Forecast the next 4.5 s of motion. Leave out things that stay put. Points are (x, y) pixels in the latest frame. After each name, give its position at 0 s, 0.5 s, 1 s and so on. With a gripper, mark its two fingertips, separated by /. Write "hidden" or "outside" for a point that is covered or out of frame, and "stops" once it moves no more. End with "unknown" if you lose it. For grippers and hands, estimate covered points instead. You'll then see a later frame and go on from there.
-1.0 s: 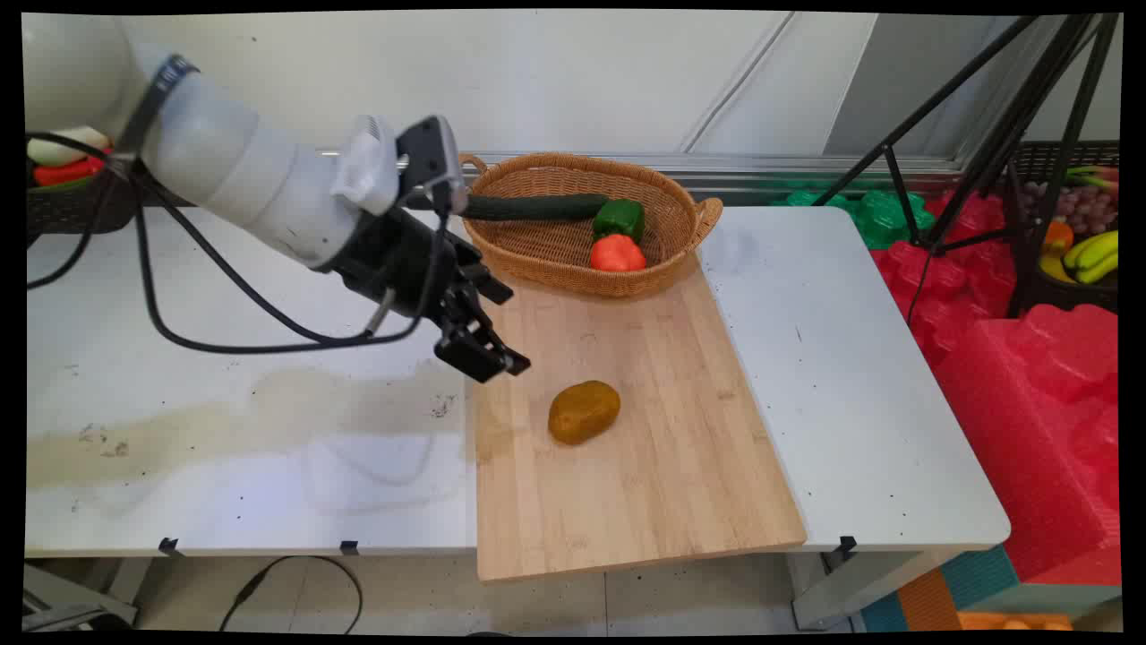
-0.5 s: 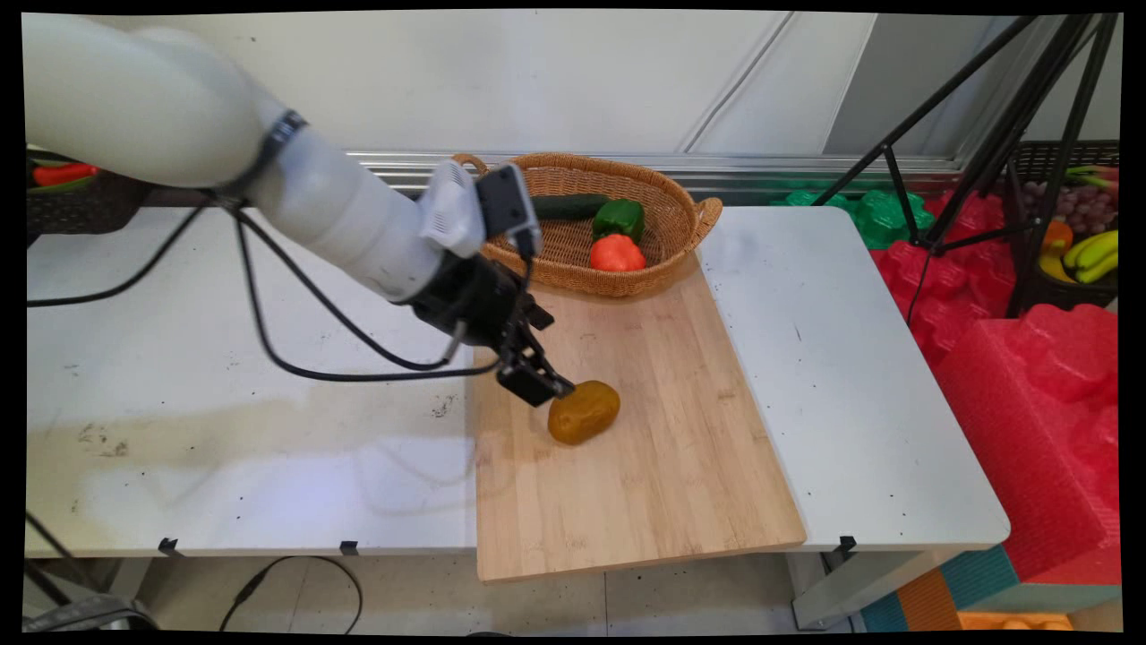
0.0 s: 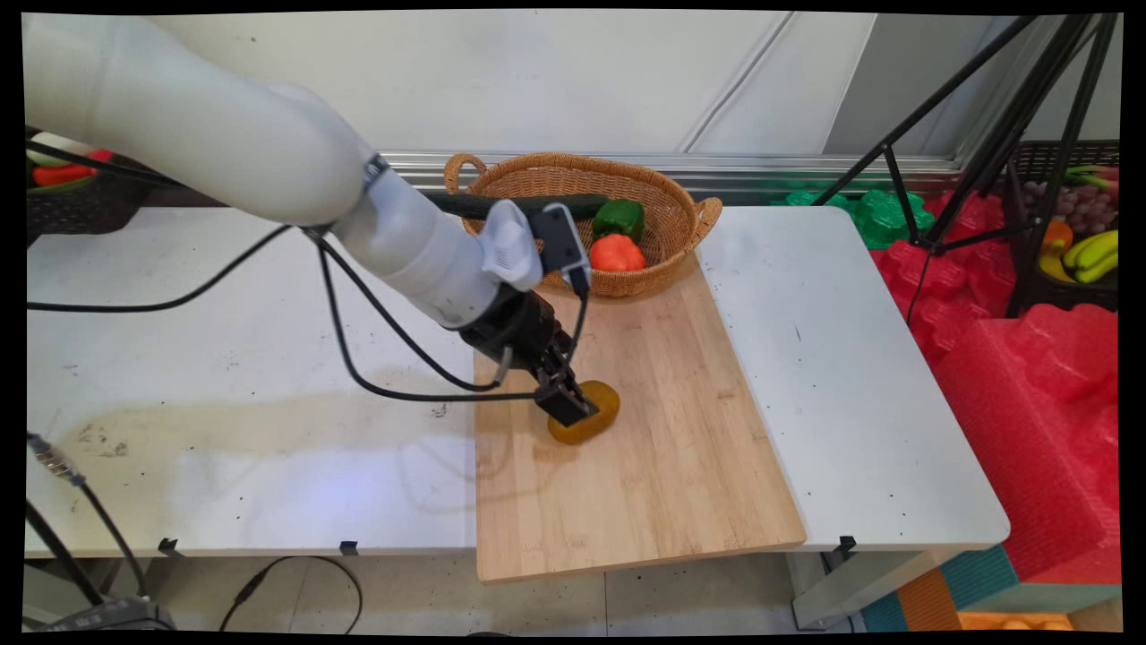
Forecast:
brown potato: (584, 412) (584, 412) (585, 414) (584, 387) (567, 329) (543, 259) (521, 192) (515, 176) (531, 193) (544, 215)
black robot gripper: (584, 416)/(569, 348) (585, 434)/(575, 366) (585, 432)/(576, 386) (584, 406)/(575, 364) (569, 347)/(558, 307) (547, 275)/(532, 236) (532, 202)/(514, 172) (526, 185)/(510, 157) (539, 202)/(526, 174) (552, 224)/(539, 195)

